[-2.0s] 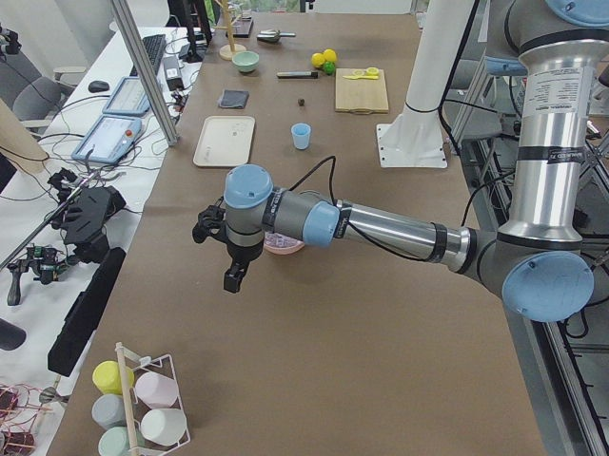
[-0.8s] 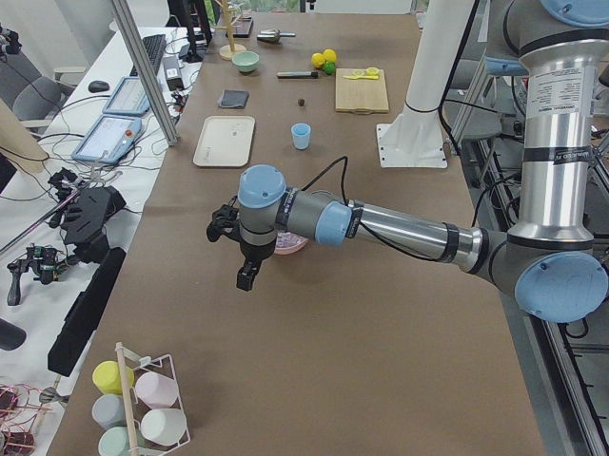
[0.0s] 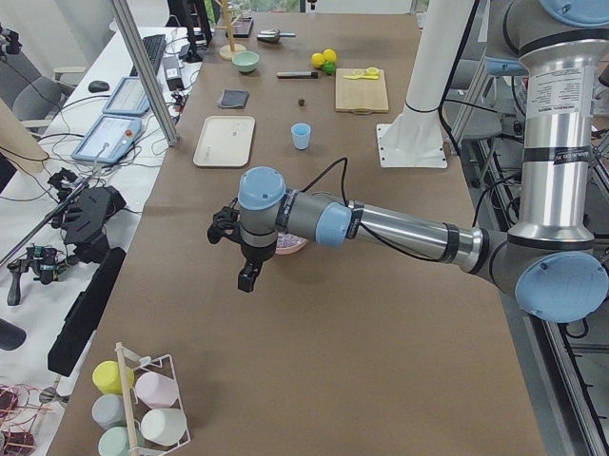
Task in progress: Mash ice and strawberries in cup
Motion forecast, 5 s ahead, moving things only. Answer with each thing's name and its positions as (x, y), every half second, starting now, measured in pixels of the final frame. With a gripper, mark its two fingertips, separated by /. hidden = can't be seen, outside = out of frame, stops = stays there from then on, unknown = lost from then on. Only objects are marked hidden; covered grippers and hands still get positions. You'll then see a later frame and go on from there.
clear ice cube: (283, 234) hidden hidden (283, 234) (283, 234) (283, 234) (283, 234) (283, 234) (282, 229) (283, 212) (290, 179)
robot's left gripper: (249, 289)/(264, 260) (251, 291)/(265, 262) (251, 289)/(266, 260) (252, 272)/(264, 244) (257, 240)/(265, 216) (272, 228)/(277, 207) (281, 232)/(287, 214) (282, 239)/(288, 224) (284, 233)/(286, 227) (282, 219)/(284, 213) (280, 175)/(282, 169)

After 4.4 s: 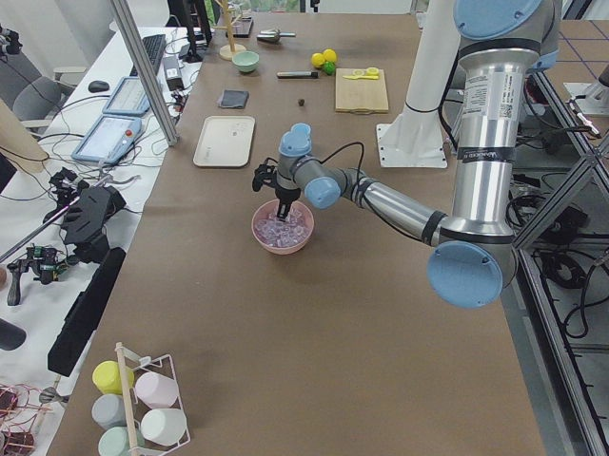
clear ice cube: (282, 220) (289, 188) (296, 155) (303, 122) (302, 127) hidden hidden hidden hidden hidden hidden
robot's left gripper: (283, 225)/(286, 219) (279, 187)/(280, 181) (290, 144)/(291, 139) (301, 124)/(302, 120) (303, 125)/(304, 120) (302, 130)/(304, 117) (294, 145)/(297, 128) (284, 180)/(291, 165) (283, 216)/(290, 201) (286, 227)/(291, 213) (293, 230)/(297, 217)

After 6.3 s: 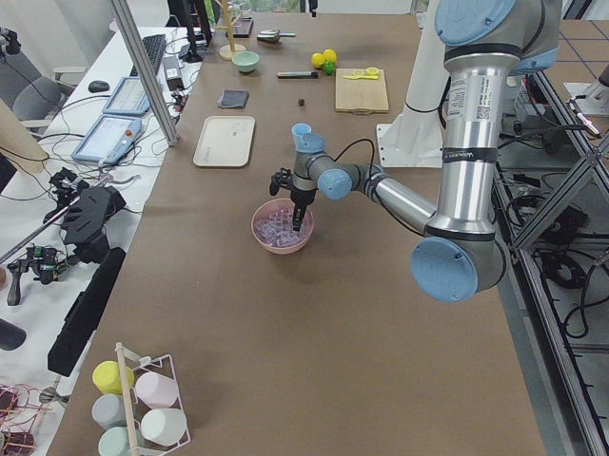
clear ice cube: (296, 231) (296, 192) (297, 152) (298, 124) (300, 126) hidden hidden hidden hidden hidden hidden
robot's left gripper: (297, 228)/(298, 223) (288, 196)/(290, 191) (289, 146)/(290, 141) (298, 124)/(299, 119) (300, 127)/(301, 122) (298, 132)/(301, 115) (277, 147)/(286, 131) (259, 172)/(274, 159) (264, 211)/(281, 199) (273, 232)/(289, 218) (281, 239)/(295, 225)
robot's right gripper: (314, 18)/(312, 14) (314, 18)/(312, 14) (314, 19)/(311, 14) (314, 19)/(311, 14) (314, 19)/(311, 14) (314, 19)/(311, 14) (314, 19)/(311, 15) (312, 20)/(310, 16) (307, 27)/(306, 22) stops

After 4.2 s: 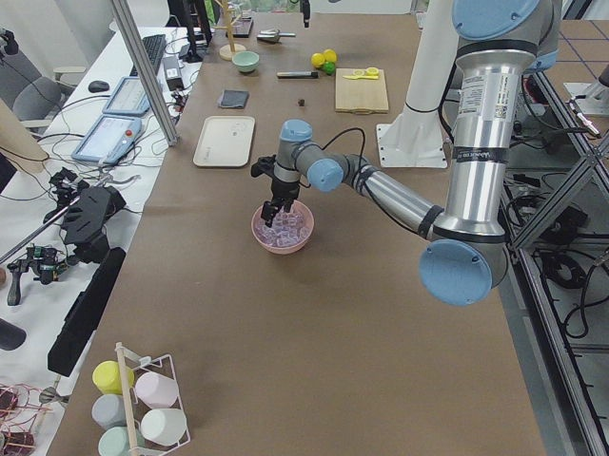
clear ice cube: (292, 239) (292, 239) (292, 239) (292, 239) (292, 239) (292, 239) (292, 239) (292, 230) (290, 182) (291, 143) (296, 136)
robot's left gripper: (268, 224)/(285, 211) (277, 237)/(292, 223) (283, 242)/(296, 229) (285, 244)/(298, 232) (286, 246)/(298, 236) (288, 246)/(298, 238) (291, 244)/(296, 240) (286, 234)/(291, 230) (276, 186)/(281, 181) (293, 142)/(295, 137) (298, 133)/(300, 128)

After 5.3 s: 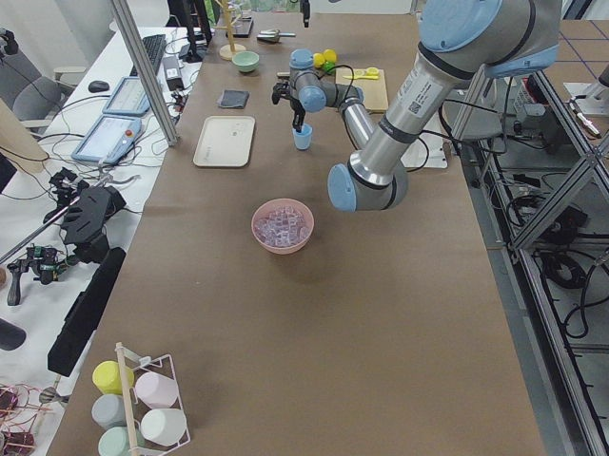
robot's left gripper: (303, 133)/(304, 128) (304, 134)/(308, 123) (292, 133)/(297, 116) (281, 153)/(290, 136) (271, 181)/(281, 162) (271, 198)/(281, 180) (269, 201)/(279, 182) (269, 202)/(279, 183) (269, 203)/(278, 184) (256, 220)/(269, 201) (251, 228)/(265, 209)
robot's right gripper: (306, 28)/(305, 24) (306, 28)/(305, 24) (300, 30)/(299, 26) (293, 45)/(294, 39) (294, 74)/(296, 67) (302, 98)/(303, 90) (303, 104)/(303, 97) (301, 104)/(301, 99) (297, 101)/(296, 98) (292, 102)/(292, 99) (296, 113)/(297, 110)

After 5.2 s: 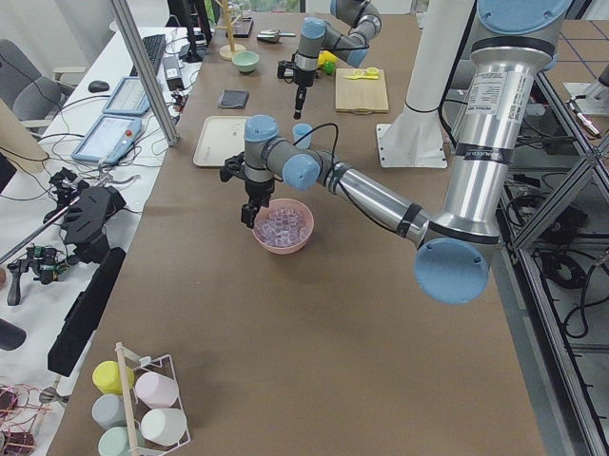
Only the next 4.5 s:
robot's left gripper: (251, 227)/(265, 209) (251, 227)/(265, 208) (251, 226)/(265, 207) (247, 227)/(261, 208) (245, 229)/(258, 207) (250, 237)/(262, 213) (264, 259)/(273, 233) stops
robot's right gripper: (296, 117)/(297, 114) (298, 121)/(299, 118) (299, 123)/(301, 114) (288, 97)/(290, 89) (279, 73)/(280, 64) (277, 62)/(278, 52) (278, 69)/(279, 59) (282, 79)/(283, 69) (286, 80)/(286, 73) (283, 75)/(283, 72)

